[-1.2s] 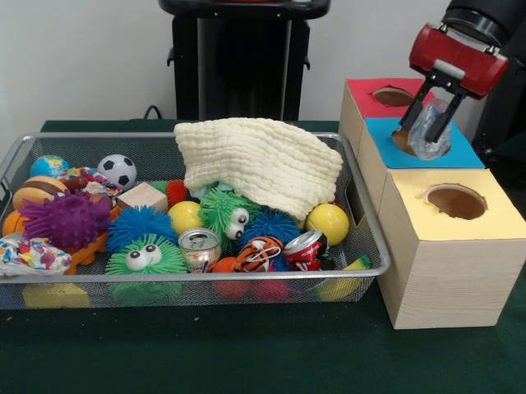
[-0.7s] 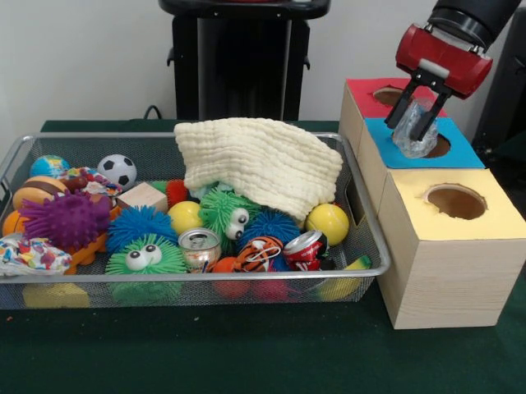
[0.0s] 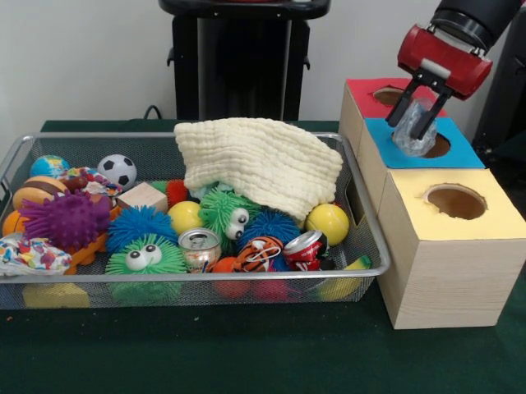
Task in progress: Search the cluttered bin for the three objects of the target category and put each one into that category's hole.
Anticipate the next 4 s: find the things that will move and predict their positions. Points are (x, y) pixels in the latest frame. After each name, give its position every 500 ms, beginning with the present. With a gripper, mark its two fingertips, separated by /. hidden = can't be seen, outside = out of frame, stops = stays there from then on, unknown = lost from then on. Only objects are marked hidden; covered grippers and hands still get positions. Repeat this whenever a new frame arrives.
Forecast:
crumpled clear plastic: (414, 128) (427, 130) (417, 128) (411, 127) (412, 127) (412, 127) hidden hidden hidden
gripper: (407, 131)/(395, 125) (418, 135)/(407, 129) (409, 130)/(398, 124) (400, 129)/(390, 123) (402, 129)/(391, 123) (407, 132)/(388, 121) (404, 139)/(378, 123) (399, 132)/(373, 117) (365, 77)/(338, 62)

